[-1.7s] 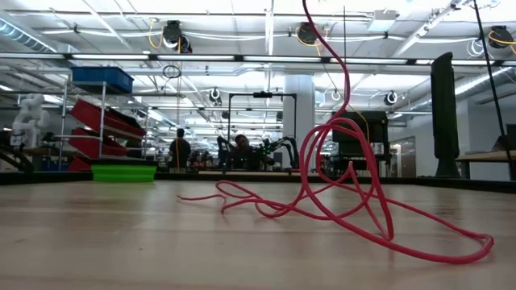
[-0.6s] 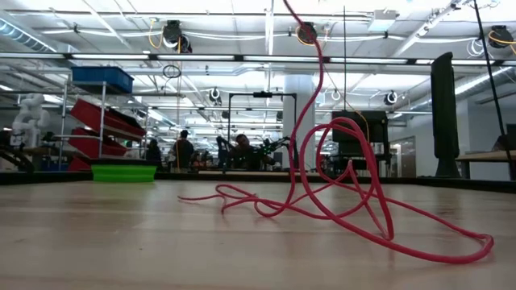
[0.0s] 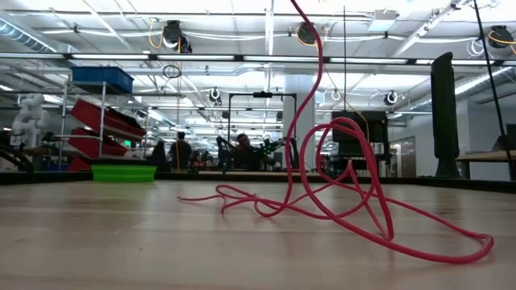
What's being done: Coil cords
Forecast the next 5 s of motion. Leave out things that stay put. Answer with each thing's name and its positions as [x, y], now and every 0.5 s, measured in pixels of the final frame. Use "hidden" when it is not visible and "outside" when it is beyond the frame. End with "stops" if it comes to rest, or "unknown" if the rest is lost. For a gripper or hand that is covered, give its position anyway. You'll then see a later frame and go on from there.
red cord: [334, 177] [334, 177] [334, 177] [335, 177] [335, 177] [335, 177] [339, 176] [343, 172] stops

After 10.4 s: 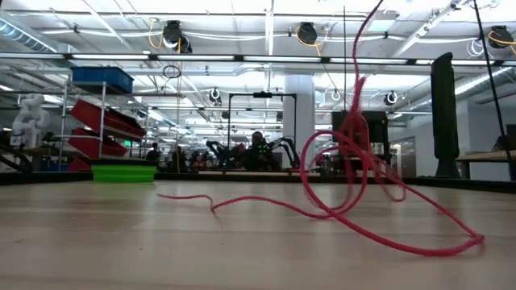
red cord: [353, 168] [342, 169] [341, 171] [340, 173] [342, 174] [349, 173] [355, 172] stops

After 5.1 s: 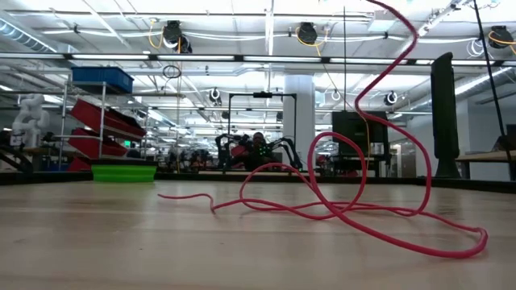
red cord: [357, 172] [358, 172] [357, 172] [360, 172] [359, 172] [358, 172] [359, 172] [360, 171] [359, 172] [361, 174] [366, 177]

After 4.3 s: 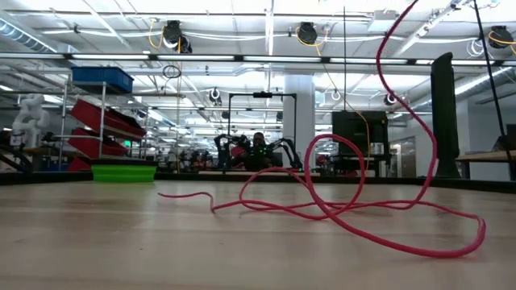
red cord: [359, 173] [364, 176] [369, 179] [371, 176] [374, 177] [379, 183] stops

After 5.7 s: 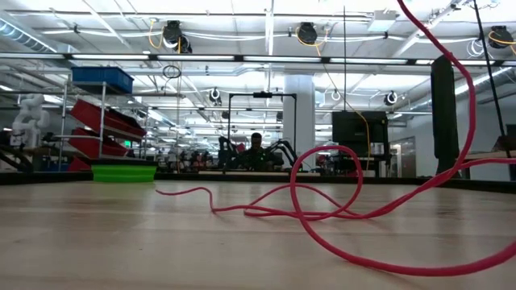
red cord: [382, 184] [382, 184] [382, 184] [379, 182] [376, 177] [359, 168] [347, 148] [312, 156] [311, 162] [326, 164] [332, 164]

